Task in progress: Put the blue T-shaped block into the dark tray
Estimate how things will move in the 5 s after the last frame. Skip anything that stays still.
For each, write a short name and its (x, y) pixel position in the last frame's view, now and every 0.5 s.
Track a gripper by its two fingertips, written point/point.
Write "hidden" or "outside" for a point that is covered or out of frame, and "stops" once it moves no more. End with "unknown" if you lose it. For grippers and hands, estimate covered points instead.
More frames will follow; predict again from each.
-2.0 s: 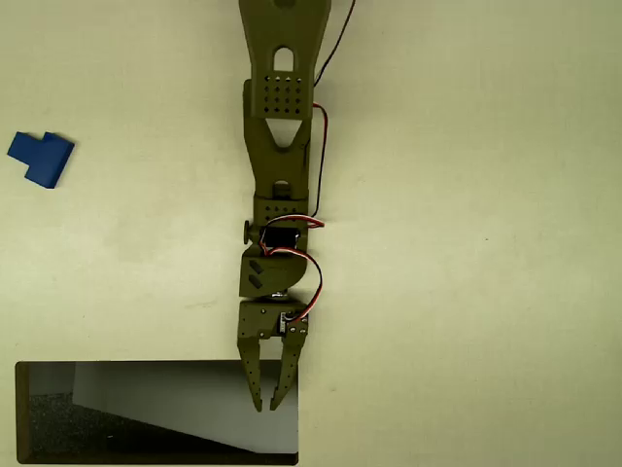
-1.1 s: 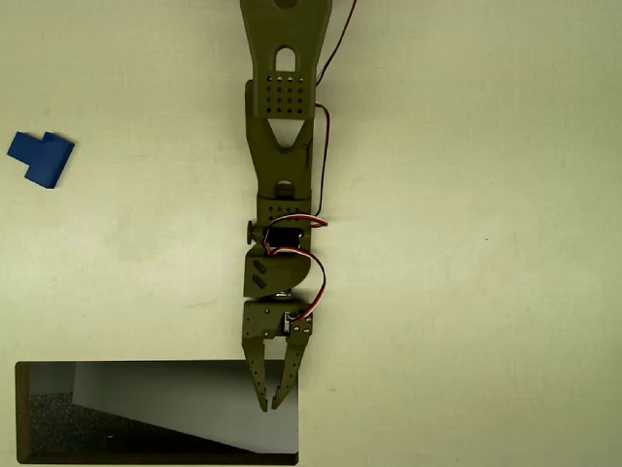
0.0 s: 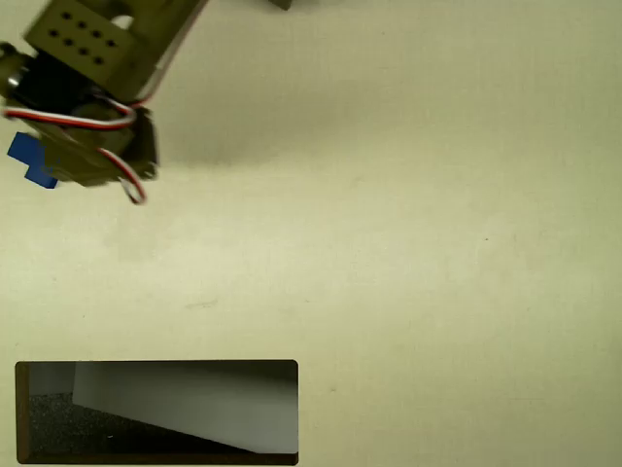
blue T-shaped block: (43, 159) (43, 159) (53, 158) (64, 153) (64, 153) (65, 157) (84, 195) (130, 268) (187, 350) (200, 385) (153, 369)
olive green robot gripper: (109, 146)/(121, 143) (0, 93)/(0, 87) (26, 145)/(34, 138) (115, 175)/(124, 170) (142, 144)/(151, 138) (35, 78)/(43, 71) (68, 170)/(76, 163) (119, 242)/(128, 238) (151, 351)/(160, 350) (174, 435)/(184, 434) (241, 425)/(250, 423)

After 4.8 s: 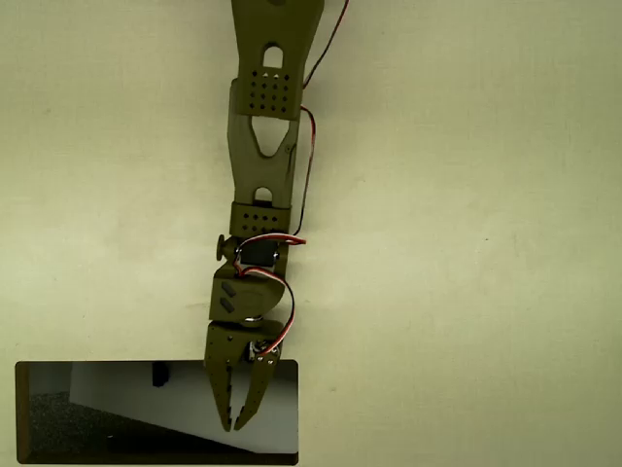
blue T-shaped block: (160, 373) (142, 363) (134, 359) (134, 359) (134, 359) (134, 359) hidden hidden hidden hidden hidden
olive green robot gripper: (227, 430)/(237, 429) (261, 418)/(270, 415) (270, 412)/(279, 409) stops

